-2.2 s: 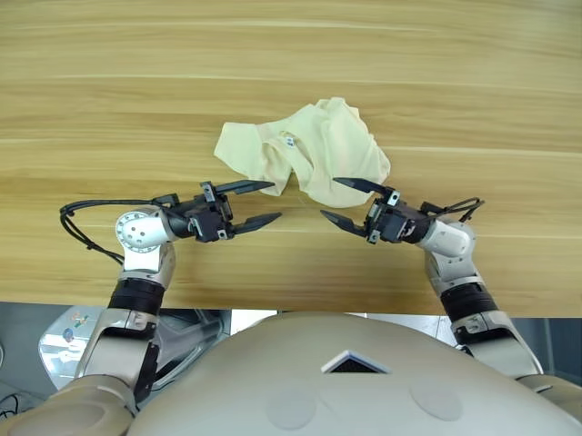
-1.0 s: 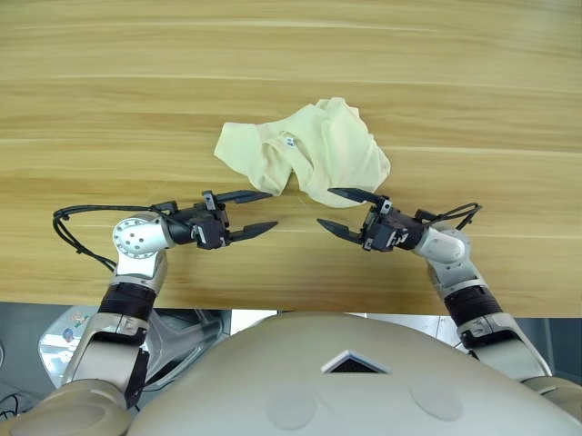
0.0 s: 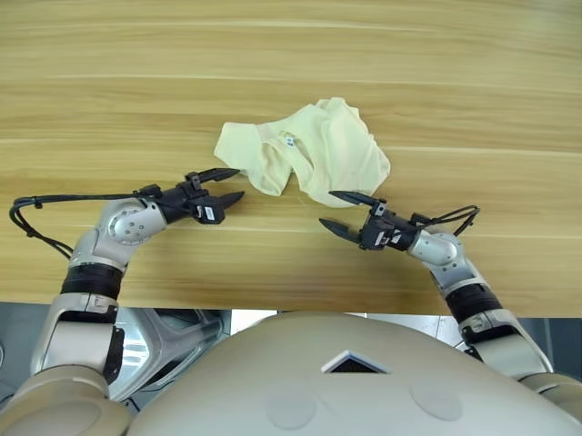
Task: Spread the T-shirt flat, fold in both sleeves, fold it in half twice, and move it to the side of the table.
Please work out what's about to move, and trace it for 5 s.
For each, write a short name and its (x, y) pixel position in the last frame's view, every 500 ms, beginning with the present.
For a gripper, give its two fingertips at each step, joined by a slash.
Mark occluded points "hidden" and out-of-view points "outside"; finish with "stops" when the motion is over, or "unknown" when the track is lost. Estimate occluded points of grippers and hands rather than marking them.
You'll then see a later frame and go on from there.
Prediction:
pale yellow T-shirt: (311, 152) (311, 152) (312, 152) (312, 151) (311, 151) (316, 140) (348, 65) (353, 42) (352, 31) (342, 45) (314, 142)
left gripper: (240, 170)/(245, 192) (247, 164)/(249, 187) (253, 159)/(254, 183) (258, 156)/(258, 179) (259, 169)/(257, 179) (259, 193)/(254, 202) outside outside outside (127, 30)/(128, 37) (176, 154)/(173, 163)
right gripper: (328, 193)/(318, 219) (329, 189)/(320, 213) (330, 186)/(322, 207) (330, 185)/(324, 201) (335, 184)/(336, 193) (366, 163)/(366, 172) outside outside outside outside (416, 208)/(419, 217)

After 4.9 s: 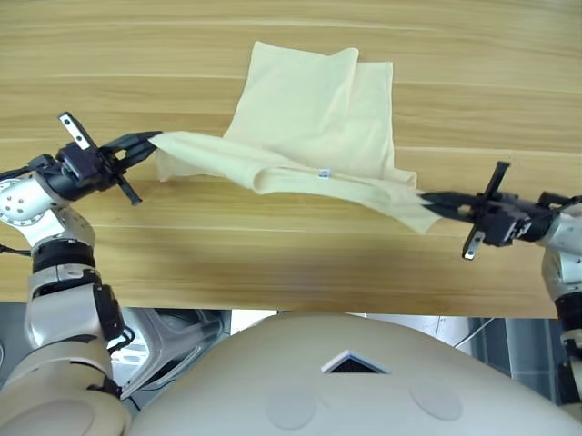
pale yellow T-shirt: (311, 132) (326, 184) (328, 191) (329, 198) (329, 198) (329, 198) (329, 197) (328, 191) (323, 183) (323, 184) (328, 188)
left gripper: (163, 132)/(160, 142) (228, 243)/(224, 248) (226, 228)/(222, 250) (224, 214)/(220, 253) (218, 202)/(217, 254) (215, 177)/(221, 238) (236, 183)/(236, 234) (240, 167)/(239, 216) (227, 169)/(229, 218) (222, 171)/(228, 220) (224, 172)/(232, 224)
right gripper: (418, 195)/(421, 204) (406, 257)/(413, 265) (400, 274)/(407, 282) (395, 289)/(401, 296) (408, 252)/(408, 271) (425, 198)/(416, 237) (385, 201)/(383, 213) (360, 186)/(361, 189) (347, 177)/(348, 179) (352, 179)/(353, 182) (370, 181)/(371, 183)

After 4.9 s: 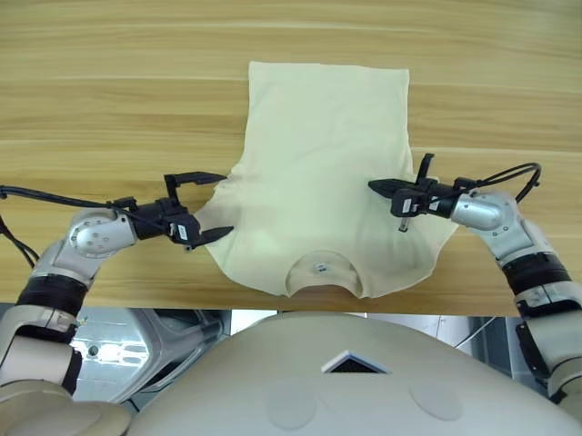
left gripper: (227, 177)/(234, 227) (212, 152)/(225, 212) (185, 187)/(188, 240) (210, 193)/(204, 239) (215, 206)/(209, 242) (216, 222)/(212, 241) (216, 230)/(212, 238) (223, 226)/(220, 231) (235, 217)/(231, 223) (259, 225)/(256, 231) (271, 219)/(267, 225)
right gripper: (367, 183)/(368, 185) (383, 173)/(384, 176) (392, 160)/(385, 176) (393, 159)/(385, 176) (390, 165)/(383, 182) (390, 167)/(383, 184) (392, 168)/(384, 184) (393, 167)/(385, 184) (394, 165)/(387, 183) (388, 165)/(381, 182) (383, 166)/(376, 182)

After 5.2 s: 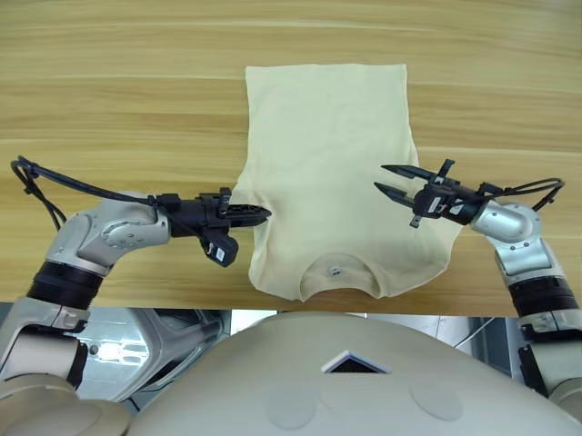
left gripper: (272, 213)/(268, 219) (291, 208)/(287, 213) (304, 216)/(300, 223) (316, 205)/(307, 228) (283, 173)/(279, 216) (249, 151)/(248, 200) (254, 145)/(253, 195) (259, 136)/(259, 188) (262, 125)/(264, 178) (266, 114)/(269, 168) (258, 99)/(270, 156)
right gripper: (381, 166)/(374, 183) (379, 166)/(372, 182) (376, 164)/(370, 181) (375, 164)/(367, 181) (376, 164)/(368, 180) (377, 163)/(370, 180) (377, 164)/(370, 180) (376, 164)/(369, 180) (374, 163)/(368, 180) (373, 163)/(366, 179) (387, 148)/(376, 168)

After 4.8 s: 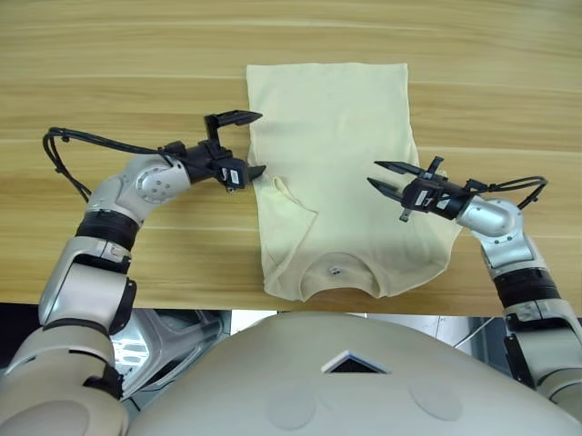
pale yellow T-shirt: (341, 185) (341, 185) (341, 185) (341, 185) (341, 185) (341, 185) (341, 185) (340, 185) (335, 183) (331, 181) (329, 180)
left gripper: (263, 115)/(266, 166) (250, 75)/(274, 140) (238, 71)/(270, 138) (232, 84)/(262, 146) (233, 86)/(263, 148) (235, 88)/(264, 150) (239, 90)/(267, 151) (242, 92)/(268, 153) (246, 90)/(271, 150) (249, 89)/(274, 151) (251, 90)/(276, 151)
right gripper: (374, 162)/(366, 178) (407, 129)/(389, 154) (452, 156)/(432, 183) (480, 200)/(465, 221) (468, 206)/(461, 221) (456, 212)/(456, 221) (459, 212)/(461, 220) (446, 191)/(449, 200) (393, 199)/(398, 207) (362, 207)/(367, 214) (351, 193)/(355, 205)

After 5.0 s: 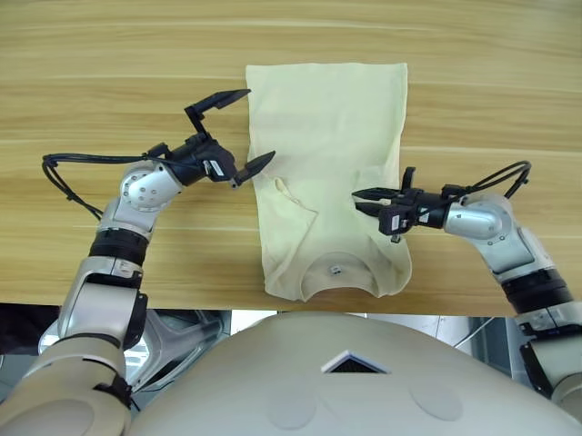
left gripper: (251, 90)/(276, 151) (254, 92)/(277, 152) (258, 92)/(281, 152) (260, 93)/(283, 155) (260, 94)/(284, 157) (261, 113)/(280, 175) (259, 207)/(251, 257) (276, 244)/(260, 290) (286, 253)/(270, 293) (281, 266)/(272, 285) (277, 270)/(273, 279)
right gripper: (351, 193)/(355, 205) (349, 173)/(345, 209) (425, 156)/(401, 209) (432, 161)/(405, 217) (421, 172)/(397, 228) (414, 187)/(393, 242) (421, 217)/(410, 268) (404, 234)/(403, 285) (390, 250)/(396, 293) (385, 265)/(394, 286) (386, 267)/(397, 278)

